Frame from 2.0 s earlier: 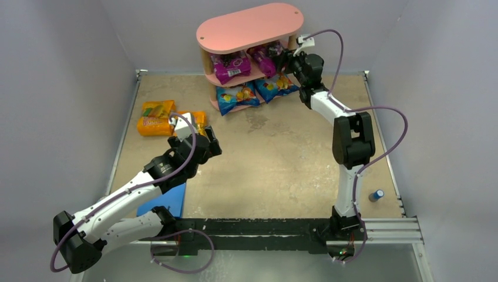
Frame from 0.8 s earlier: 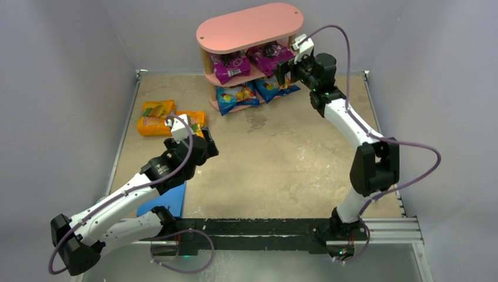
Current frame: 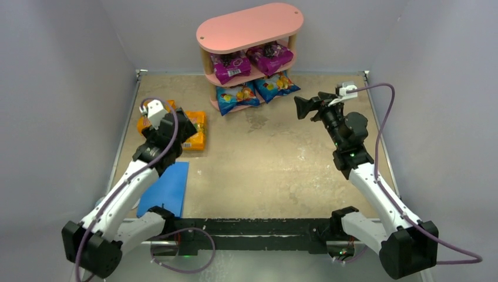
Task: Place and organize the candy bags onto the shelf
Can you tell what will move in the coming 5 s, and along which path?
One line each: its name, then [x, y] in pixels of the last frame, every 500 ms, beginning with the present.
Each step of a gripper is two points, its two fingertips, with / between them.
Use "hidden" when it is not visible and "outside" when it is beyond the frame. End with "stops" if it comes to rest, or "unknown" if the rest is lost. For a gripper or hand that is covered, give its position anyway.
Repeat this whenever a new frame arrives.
orange candy bag: [189, 130] [189, 130] [189, 130] [190, 125] [183, 103] [201, 42] [220, 20] [229, 22] stops
robot's left gripper: [165, 137]/[188, 125] [161, 134]/[180, 123] [173, 138]/[187, 132] [185, 129]/[186, 129] [170, 101]/[171, 100] [166, 24]/[166, 23] [212, 16]/[213, 16] [214, 23]/[225, 13] [198, 28]/[220, 15] outside [217, 17]/[240, 13]
robot's right gripper: [296, 96]/[318, 92] [290, 102]/[310, 98] [289, 103]/[309, 100] [292, 101]/[313, 98] [293, 101]/[313, 98] [295, 100]/[316, 98] [297, 100]/[318, 99] [297, 100]/[319, 100] [296, 101]/[317, 101] stops

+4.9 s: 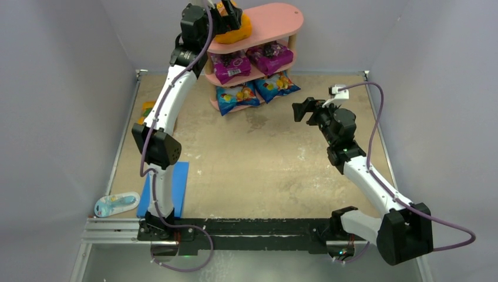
orange candy bag: [157, 118] [157, 118] [157, 118] [157, 118] [157, 118] [157, 118] [158, 118] [186, 118] [218, 115] [264, 130] [269, 154]
robot's left gripper: [218, 16]/[241, 12] [215, 21]/[239, 18] [207, 15]/[232, 11] [154, 75]/[177, 62] [147, 139]/[158, 122] [148, 140]/[155, 124] [159, 129]/[159, 129] [180, 112]/[180, 111] [199, 103]/[199, 103] [264, 125]/[264, 125] [270, 142]/[270, 142]
robot's right gripper: [294, 103]/[315, 103] [294, 104]/[315, 104] [292, 105]/[312, 104] [292, 103]/[313, 102] [292, 103]/[312, 102] [292, 103]/[312, 102] [292, 103]/[312, 102] [287, 108]/[306, 103] [268, 120]/[280, 110] [280, 112]/[296, 113] [289, 123]/[306, 128]

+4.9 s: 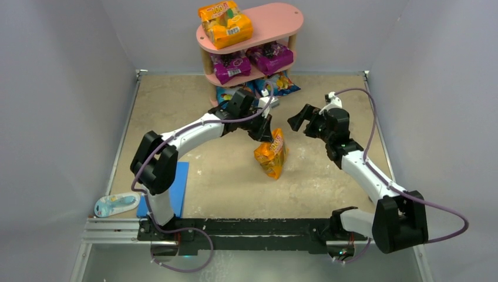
orange candy bag: [271, 153] [260, 156] [260, 156] [261, 152] [262, 146] [267, 134] [294, 96] [294, 60] [293, 23] [281, 14] [272, 13]
robot's left gripper: [273, 141]/[273, 141] [246, 151]/[247, 152] [244, 153]/[245, 153] [244, 153]/[245, 153] [238, 147]/[238, 147] [222, 131]/[241, 134] [180, 129]/[204, 121] [177, 130]/[201, 121] [173, 132]/[196, 122] stops
robot's right gripper: [289, 120]/[306, 125] [282, 146]/[297, 151] [269, 156]/[281, 160] [265, 155]/[269, 156] [272, 148]/[273, 148] [281, 133]/[282, 133] [300, 99]/[300, 98] [309, 66]/[310, 66] [300, 24]/[300, 24] [286, 14]/[288, 16] [271, 13]/[274, 15]

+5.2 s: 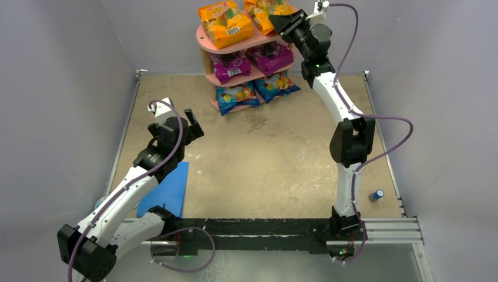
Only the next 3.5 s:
robot's right gripper: [270, 17]/[273, 19] [273, 19]/[279, 24] [280, 9]/[293, 16] outside [272, 8]/[287, 6] [272, 10]/[290, 8] [289, 1]/outside [317, 96]/[341, 103]

